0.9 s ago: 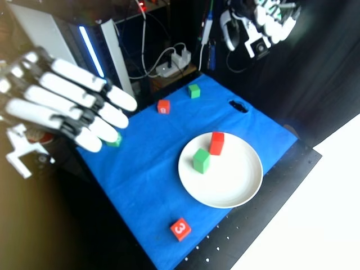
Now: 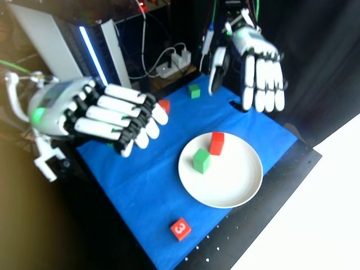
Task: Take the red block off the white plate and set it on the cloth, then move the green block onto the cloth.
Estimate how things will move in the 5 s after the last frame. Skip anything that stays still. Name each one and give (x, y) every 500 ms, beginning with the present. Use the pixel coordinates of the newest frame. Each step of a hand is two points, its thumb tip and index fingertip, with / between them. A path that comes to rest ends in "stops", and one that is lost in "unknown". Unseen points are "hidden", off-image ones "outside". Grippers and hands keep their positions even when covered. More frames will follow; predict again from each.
tall red block: (217, 143) (217, 143) (217, 143) (216, 143) (218, 142) (219, 121) (211, 100) (199, 97) (197, 101) (195, 104) (193, 106)
left hand: (134, 109)/(165, 122) (137, 107)/(167, 121) (138, 106)/(168, 118) (138, 106)/(167, 118) (138, 106)/(166, 120) (138, 107)/(166, 120) (138, 106)/(167, 119) (140, 109)/(169, 121) (149, 114)/(179, 126) (158, 120)/(189, 131) (168, 127)/(198, 136)
right hand: (211, 94)/(246, 109) (210, 114)/(236, 135) (206, 129)/(231, 154) (212, 134)/(226, 150) (217, 134)/(224, 148) (217, 112)/(223, 127) (209, 89)/(213, 103) (199, 87)/(203, 100) (203, 84)/(215, 98) (207, 81)/(228, 95) (210, 79)/(237, 93)

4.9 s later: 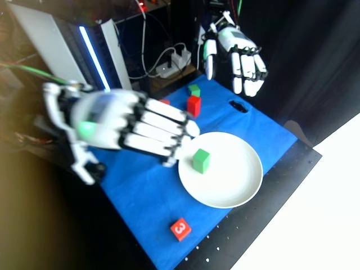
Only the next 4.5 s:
tall green block: (201, 161) hidden hidden hidden hidden hidden hidden (163, 123) (154, 131) hidden
left hand: (166, 125)/(197, 134) (178, 136)/(205, 143) (190, 147)/(212, 152) (194, 155)/(209, 157) (190, 148)/(206, 150) (184, 138)/(202, 140) (168, 128)/(186, 130) (152, 118)/(171, 120) (145, 126)/(162, 131) (142, 132)/(165, 138)

